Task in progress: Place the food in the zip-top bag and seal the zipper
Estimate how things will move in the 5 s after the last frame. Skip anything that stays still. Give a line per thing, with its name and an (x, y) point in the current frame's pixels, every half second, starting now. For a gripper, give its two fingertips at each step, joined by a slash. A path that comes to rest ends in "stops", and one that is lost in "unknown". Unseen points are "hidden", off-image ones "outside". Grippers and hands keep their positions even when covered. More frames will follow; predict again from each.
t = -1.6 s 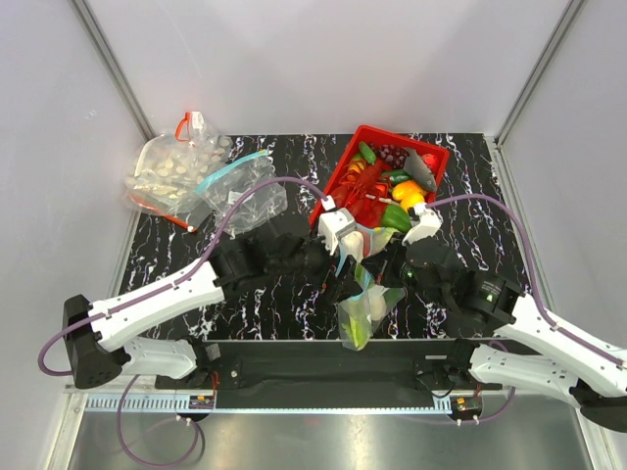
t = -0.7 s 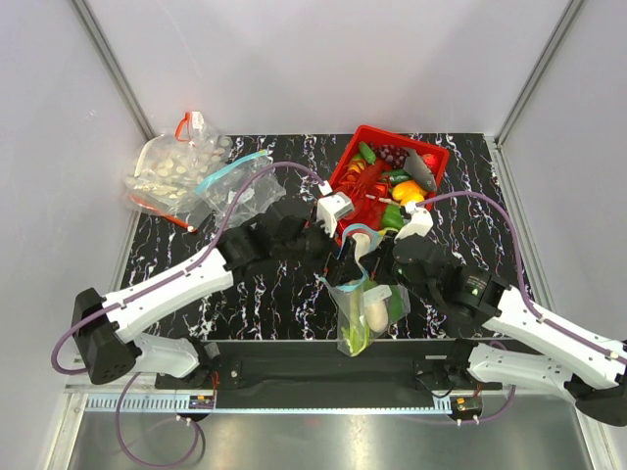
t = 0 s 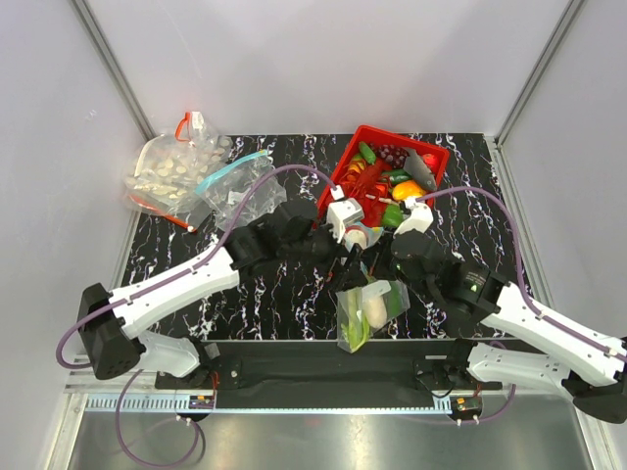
blue-zipper bag of vegetables: (368, 290) (368, 289) (367, 287) (365, 287) (363, 285) (358, 282) (352, 278) (345, 272) stops
robot's left gripper: (349, 255)/(368, 281) (346, 262)/(346, 262) (342, 258)/(342, 258) (341, 256)/(341, 256) (336, 254)/(336, 254) (331, 251)/(331, 251) (323, 244)/(323, 244) (304, 211)/(329, 227) (347, 186)/(358, 203) (357, 206)/(361, 215) (362, 207)/(366, 214)
robot's right gripper: (361, 253)/(361, 253) (361, 249)/(368, 250) (394, 224)/(406, 226) (376, 237)/(391, 235) (368, 228)/(382, 223) (359, 229)/(372, 225) (361, 228)/(361, 228) stops

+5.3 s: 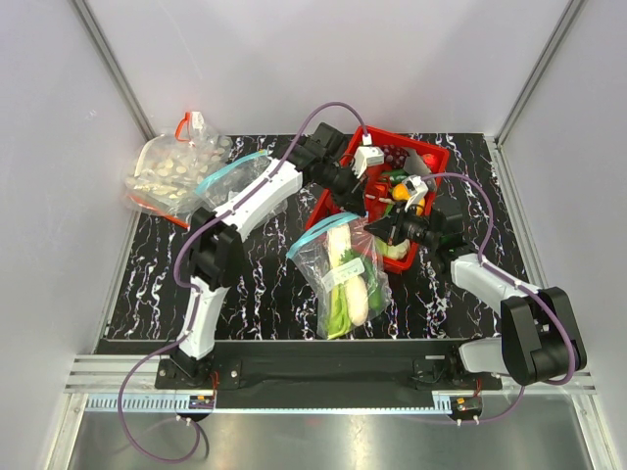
blue-zipper bag of vegetables: (344, 271) (348, 271) (350, 269) (350, 266) (350, 263) stops
robot's left gripper: (364, 213)/(364, 213) (361, 212)/(361, 213) (363, 206)/(363, 206) (367, 201)/(367, 201) (368, 203)/(368, 203) (369, 198)/(369, 198) (366, 195)/(366, 195) (370, 198)/(370, 198) stops
robot's right gripper: (365, 227)/(365, 227) (369, 223)/(372, 223) (361, 223)/(371, 220) (368, 212)/(376, 208) (365, 213)/(365, 213) (373, 212)/(373, 212) (373, 202)/(379, 198) (370, 203)/(370, 202) (377, 202)/(377, 202) (383, 198)/(386, 196) (368, 204)/(369, 203)

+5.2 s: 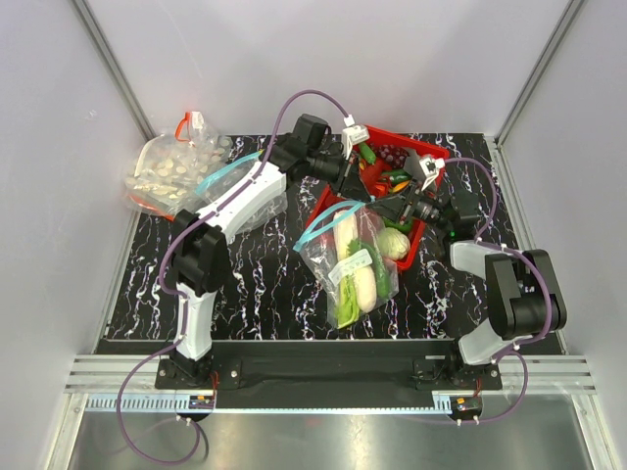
blue-zipper bag of vegetables: (350, 260) (350, 258) (356, 259) (365, 263) (375, 260) (372, 260) (358, 258) (357, 260) (357, 278) (364, 281) (363, 264)
robot's left gripper: (371, 199)/(371, 199) (372, 198)/(372, 198) (373, 197)/(373, 197) (373, 200)/(373, 200) (372, 207)/(372, 207) (366, 210)/(366, 211) (345, 213)/(345, 213) (369, 214)/(369, 214) (355, 244)/(355, 244) (373, 260)/(373, 260) (360, 198)/(360, 198)
robot's right gripper: (367, 205)/(369, 202) (366, 206)/(366, 206) (374, 207)/(374, 207) (377, 208)/(377, 208) (397, 205)/(397, 205) (400, 207)/(400, 207) (403, 197)/(413, 197) (388, 198)/(406, 190) (395, 207)/(415, 202) (398, 221)/(420, 218) (408, 210)/(431, 209)

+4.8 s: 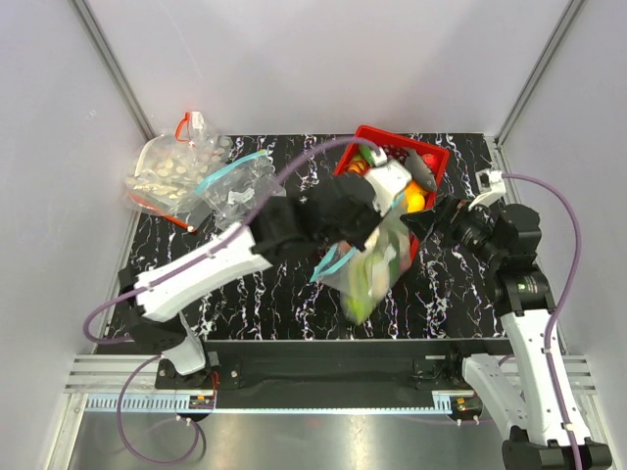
blue-zipper bag of vegetables: (367, 262) (353, 266) (341, 265) (320, 267) (325, 294) (321, 278) (343, 282) (367, 272) (358, 282) (353, 287) (354, 288)
robot's left gripper: (374, 222)/(374, 222) (358, 248)/(358, 249) (340, 232)/(340, 232) (335, 249)/(335, 250) (331, 257)/(331, 257) (330, 251)/(330, 251) (322, 244)/(322, 245) (285, 243)/(310, 275) (285, 245)/(308, 278) (291, 249)/(311, 280) (294, 261)/(294, 261)
robot's right gripper: (403, 216)/(425, 216) (407, 210)/(429, 211) (397, 223)/(414, 213) (375, 241)/(382, 219) (349, 255)/(349, 248) (355, 245)/(355, 245) (362, 231)/(362, 231) (363, 236)/(363, 236) (362, 251)/(362, 251) (365, 255)/(365, 255) (369, 253)/(369, 253)

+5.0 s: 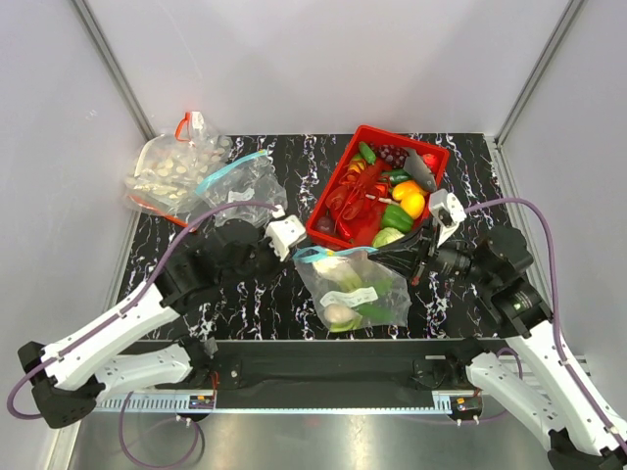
blue-zipper bag of vegetables: (354, 288) (323, 283) (299, 279) (307, 281) (321, 284) (327, 291) stops
robot's left gripper: (294, 261)/(294, 261) (283, 240)/(283, 240) (289, 244)/(289, 244) (291, 243)/(291, 243) (295, 244)/(295, 244) (319, 251)/(319, 251) (323, 251)/(323, 251) (327, 248)/(327, 248) (325, 247)/(325, 247) (320, 245)/(320, 245) (308, 234)/(329, 269)
robot's right gripper: (369, 253)/(369, 253) (363, 249)/(365, 247) (354, 245)/(354, 245) (325, 252)/(325, 252) (314, 258)/(314, 258) (333, 273)/(333, 273) (339, 276)/(339, 276) (338, 279)/(359, 254) (334, 280)/(354, 254) (339, 262)/(339, 262) (337, 267)/(337, 267)

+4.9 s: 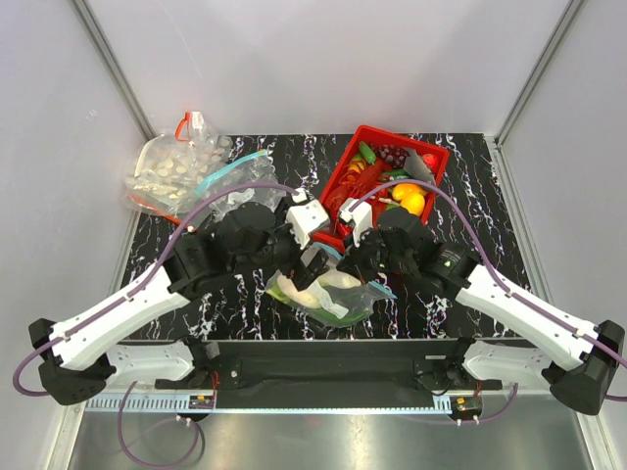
blue-zipper bag of vegetables: (328, 288) (327, 289) (327, 291) (326, 280) (306, 278) (301, 277) (319, 281) (318, 294) (320, 296) stops
robot's left gripper: (308, 233)/(329, 267) (325, 257)/(325, 257) (326, 258)/(326, 258) (325, 253)/(325, 253) (311, 249)/(311, 249) (297, 245)/(298, 245) (304, 220)/(323, 256) (329, 249)/(335, 269) (326, 253)/(332, 280) (330, 266)/(332, 278) (329, 272)/(329, 273)
robot's right gripper: (338, 266)/(338, 266) (336, 268)/(337, 268) (332, 274)/(333, 273) (327, 287)/(346, 265) (340, 291)/(356, 272) (351, 281)/(351, 281) (339, 275)/(339, 275) (340, 285)/(340, 285) stops

